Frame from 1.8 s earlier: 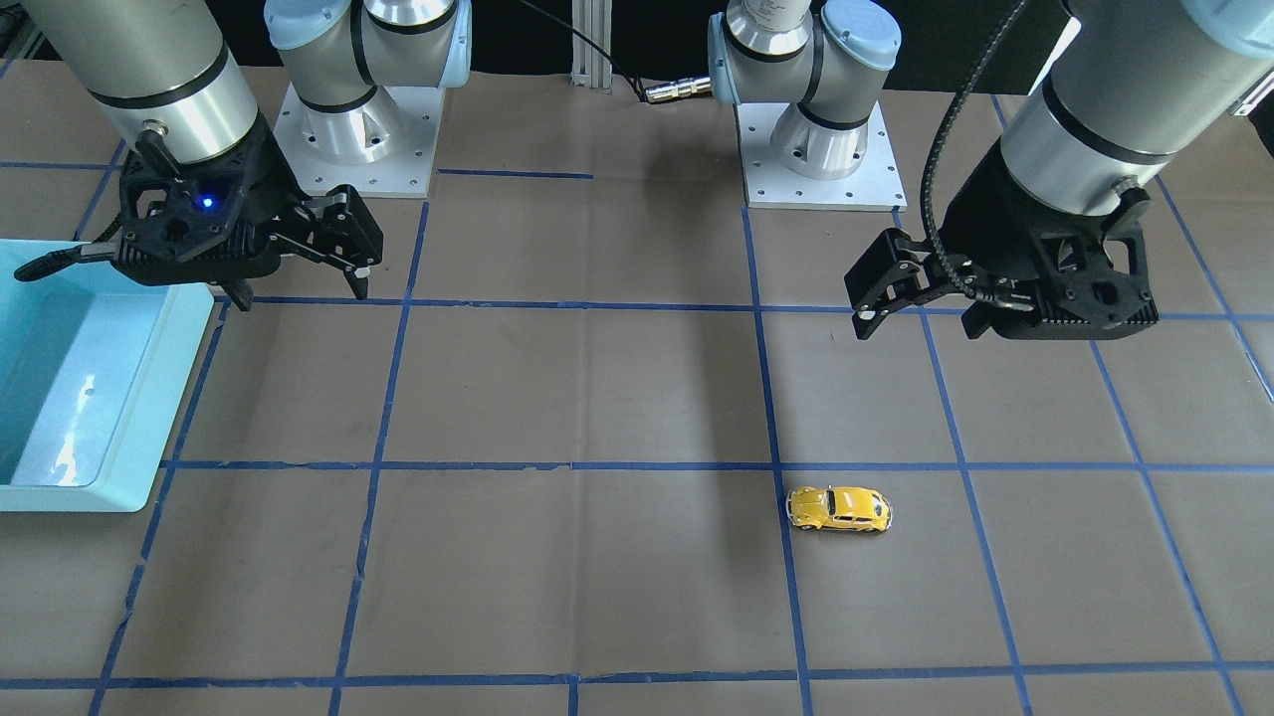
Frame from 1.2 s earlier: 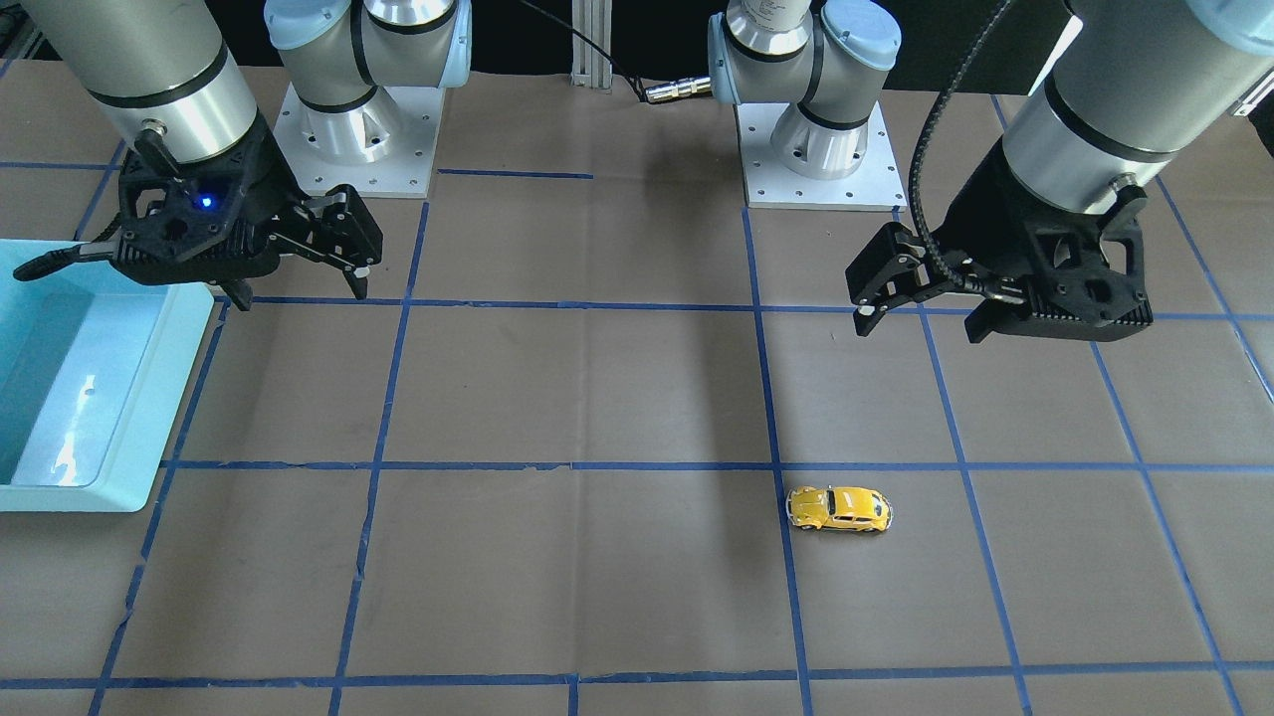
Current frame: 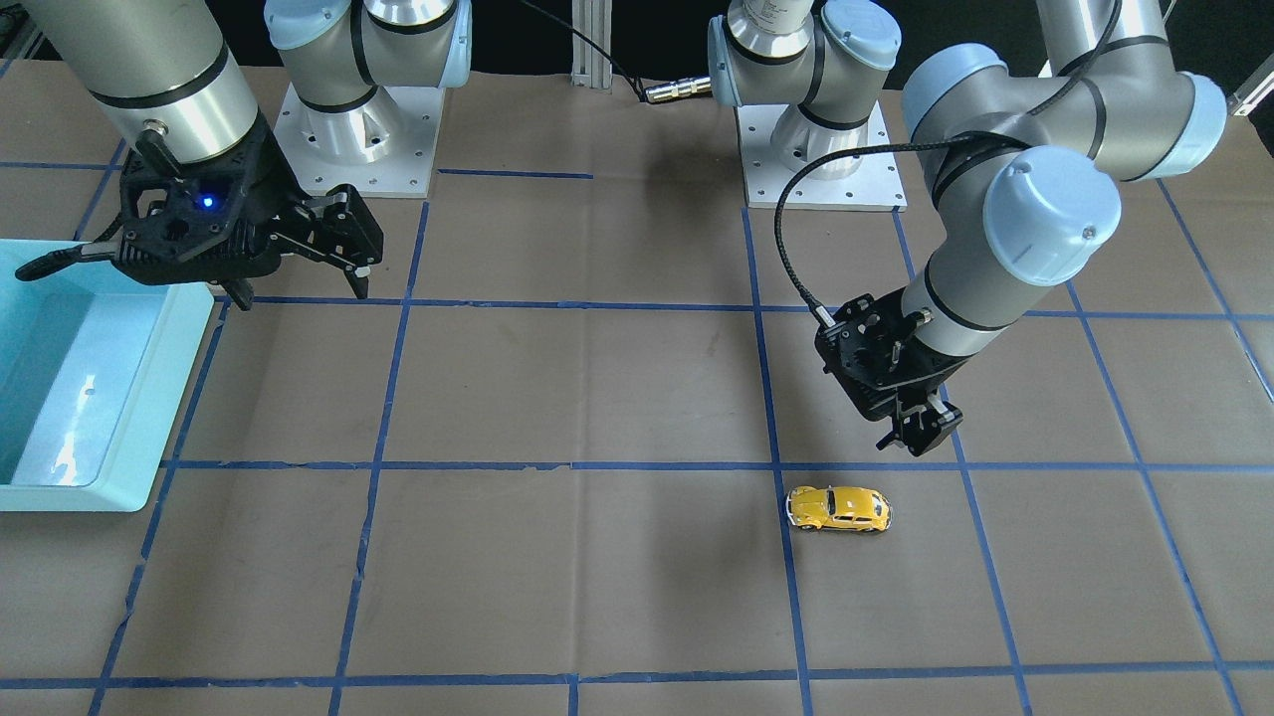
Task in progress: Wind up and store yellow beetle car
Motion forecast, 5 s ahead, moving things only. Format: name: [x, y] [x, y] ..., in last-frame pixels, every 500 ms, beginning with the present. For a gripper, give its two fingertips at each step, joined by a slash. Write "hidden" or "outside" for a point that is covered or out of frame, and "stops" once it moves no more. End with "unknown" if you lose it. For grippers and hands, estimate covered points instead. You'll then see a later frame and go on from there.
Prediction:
robot's left gripper: [880, 440]/[831, 371] [859, 496]/[843, 426] [866, 535]/[855, 467] [857, 540]/[847, 473] [854, 536]/[845, 476] [852, 526]/[846, 488] stops

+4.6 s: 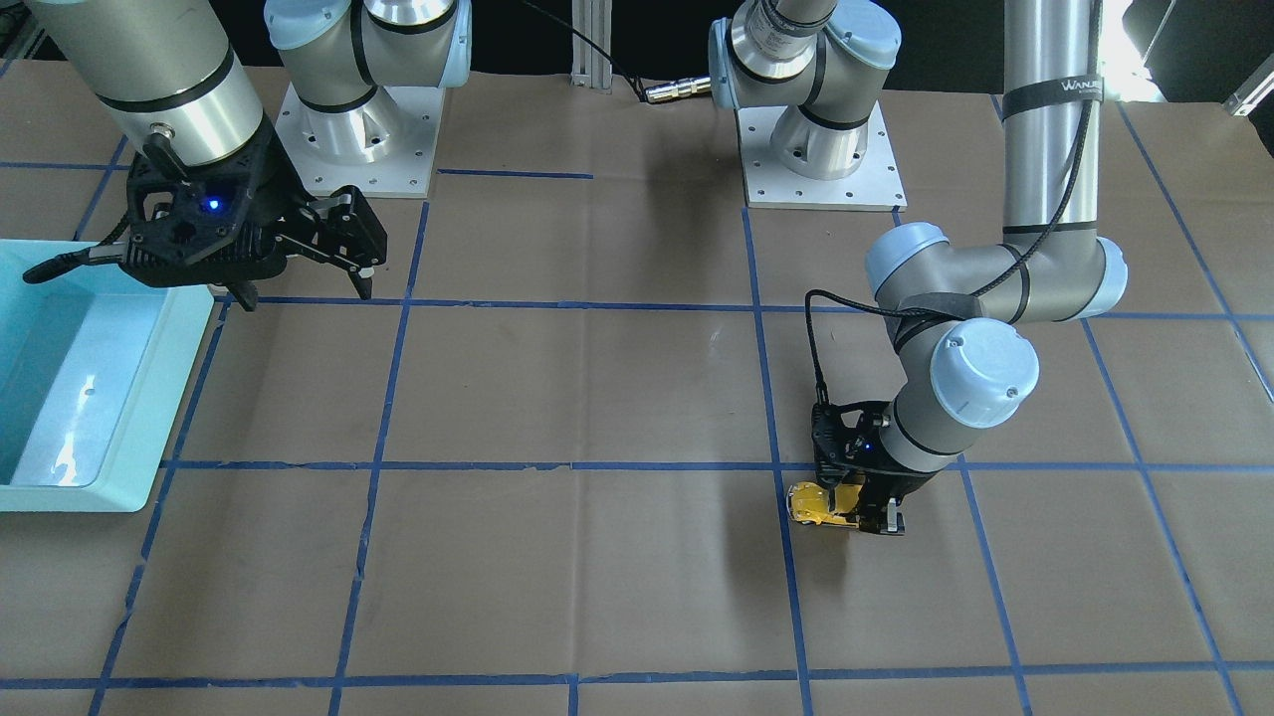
yellow beetle toy car: [838, 505] [844, 506] [851, 507] [858, 506] [865, 505] [872, 504] [876, 503] [879, 503] [884, 503] [891, 502] [899, 502]
robot's left gripper: [851, 518]/[847, 487] [854, 517]/[850, 486] [862, 517]/[858, 486] [871, 518]/[866, 487] [878, 518]/[873, 486] [884, 516]/[879, 485] [893, 516]/[889, 485] [895, 516]/[891, 485] [901, 516]/[896, 485] [913, 514]/[907, 483] [918, 514]/[913, 484]

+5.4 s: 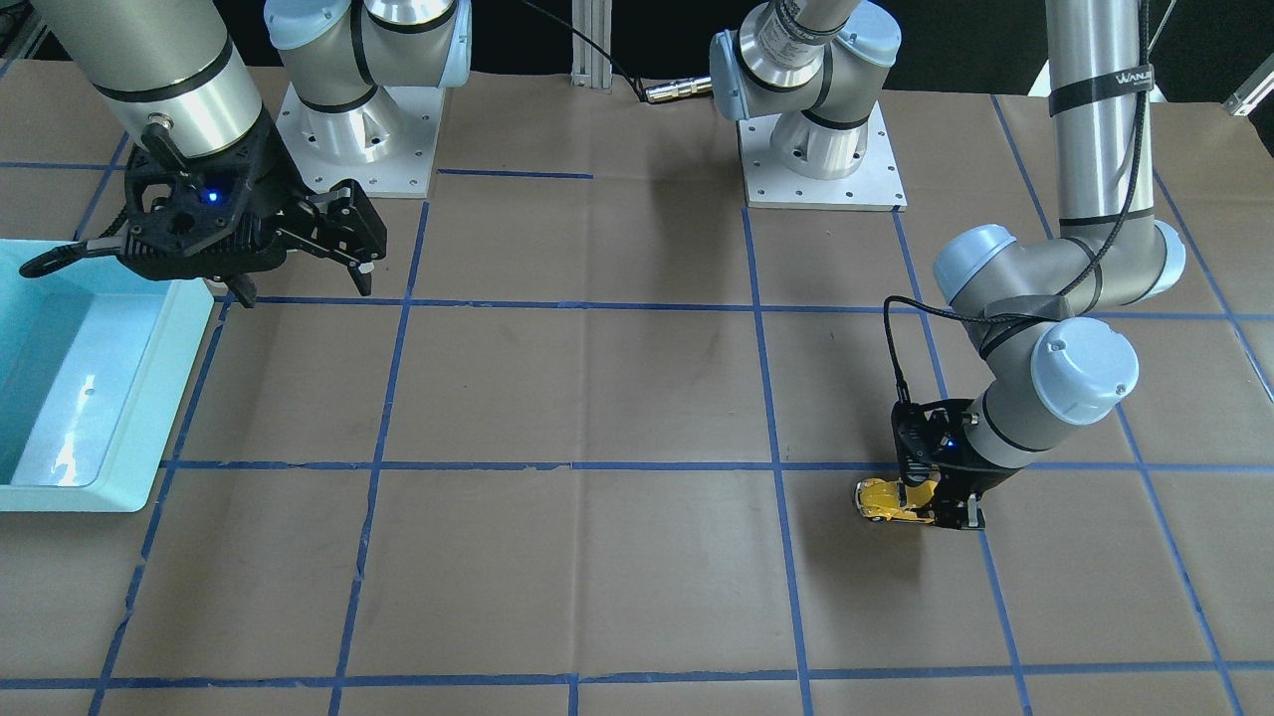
yellow beetle toy car: [906, 501] [909, 500] [912, 500] [915, 499] [909, 498] [892, 495] [867, 492] [837, 488] [798, 484] [759, 481] [725, 477]
robot's left gripper: [920, 513]/[915, 483] [921, 513]/[915, 483] [925, 513]/[919, 482] [930, 512]/[924, 481] [932, 511]/[925, 479] [948, 521]/[931, 451] [967, 464]/[929, 387] [956, 374]/[878, 311] [962, 321]/[860, 305] [962, 305]/[863, 307] [963, 304]/[864, 306]

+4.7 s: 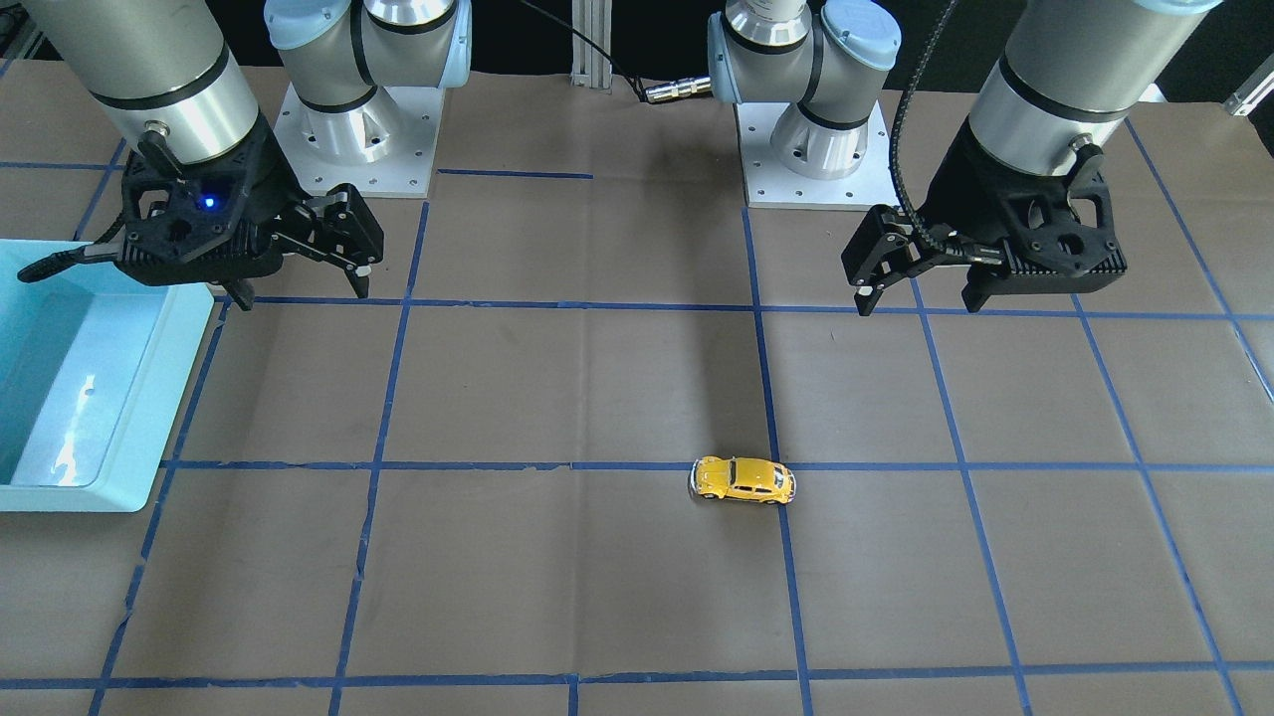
yellow beetle toy car: [742, 479] [711, 476] [680, 473] [663, 471] stops
robot's right gripper: [361, 289]/[256, 300] [361, 289]/[256, 299] [361, 290]/[256, 300] [362, 289]/[257, 300] [362, 290]/[258, 300] [363, 289]/[258, 300] [431, 312]/[328, 335] [573, 375]/[493, 422] [622, 408]/[574, 471] [658, 421]/[628, 485] [668, 423]/[643, 487]

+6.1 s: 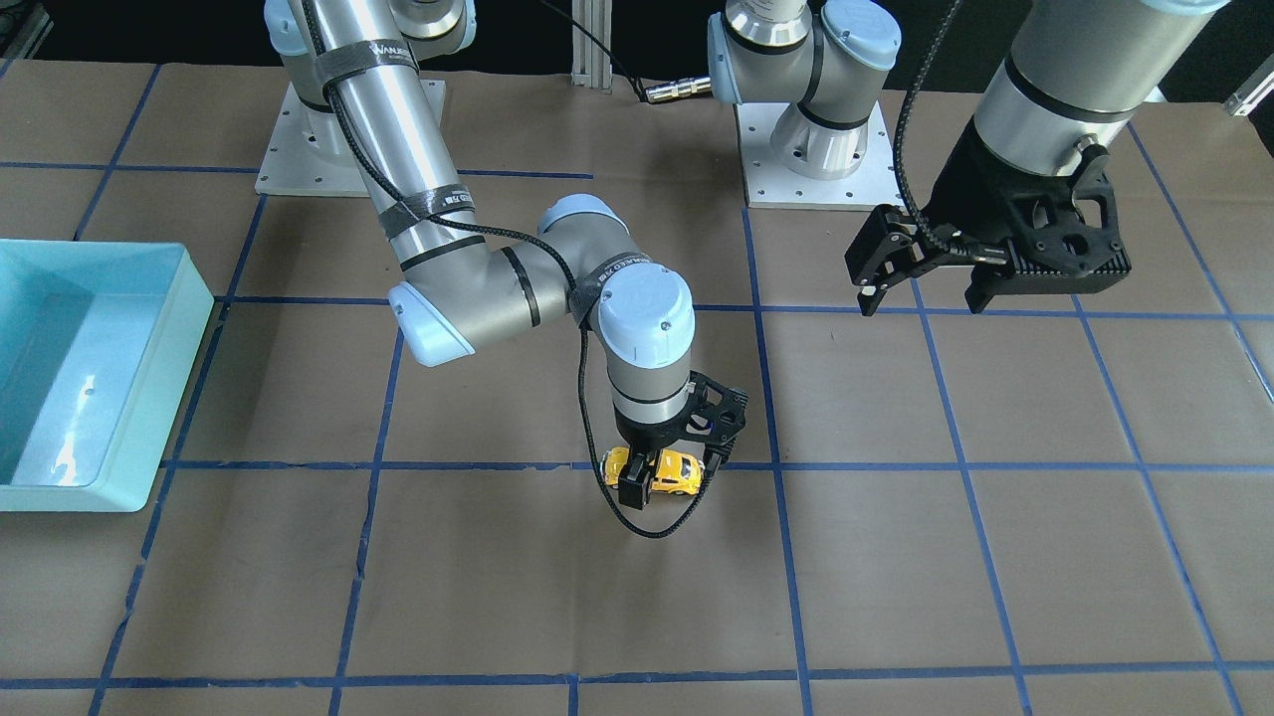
yellow beetle toy car: [655, 471] [653, 473] [632, 475] [597, 478] [482, 481] [304, 466] [166, 434] [101, 395] [35, 357] [24, 345] [38, 345]
robot's right gripper: [665, 432]/[642, 493] [664, 446]/[648, 490] [662, 455]/[651, 487] [631, 460]/[616, 493] [509, 453]/[479, 486] [331, 438]/[282, 466] [140, 417]/[81, 432] [67, 356]/[13, 362] [46, 324]/outside [48, 337]/[2, 335] [73, 340]/[29, 336]

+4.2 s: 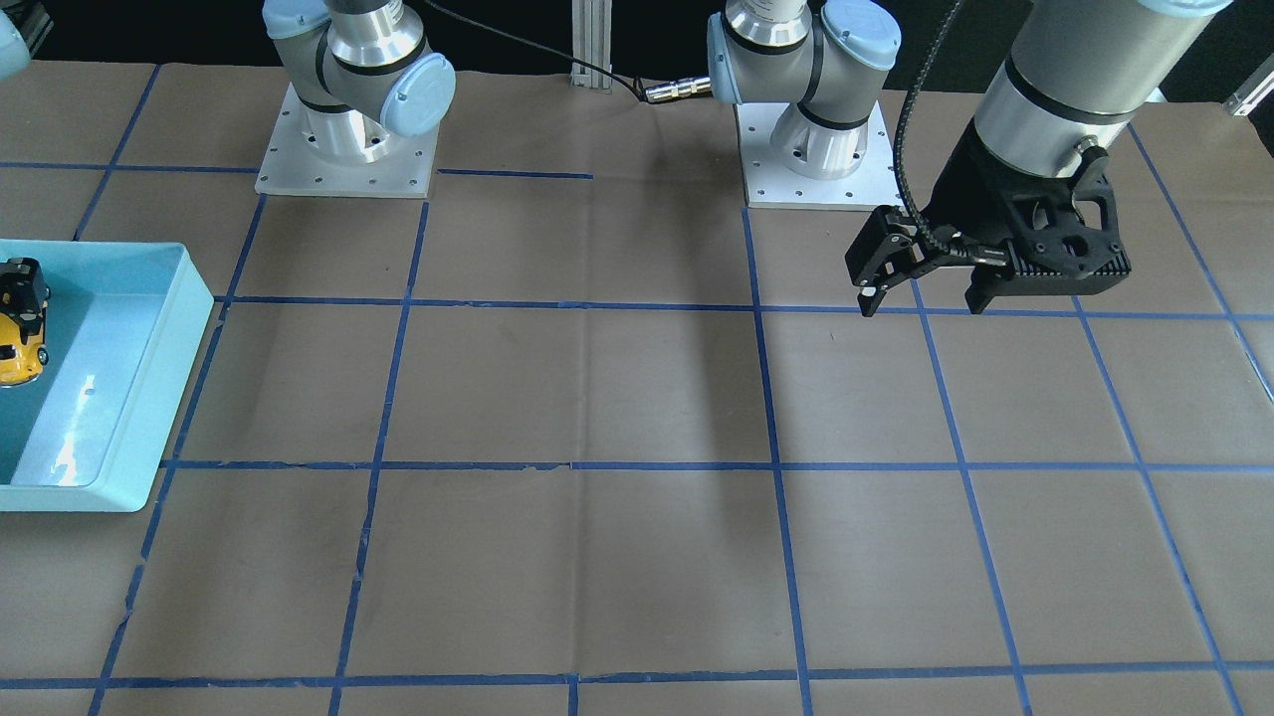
yellow beetle toy car: [14, 344] [28, 345] [43, 346] [54, 344] [62, 339] [72, 338] [80, 342] [89, 346] stops
robot's right gripper: [36, 327]/outside [62, 340]/[17, 337] [71, 338]/[29, 334] [79, 345]/[39, 340] [81, 340]/[43, 336] [86, 338]/[49, 333] [91, 341]/[55, 336] [97, 340]/[36, 332] [70, 340]/outside [99, 332]/[8, 321] [224, 315]/[124, 305]

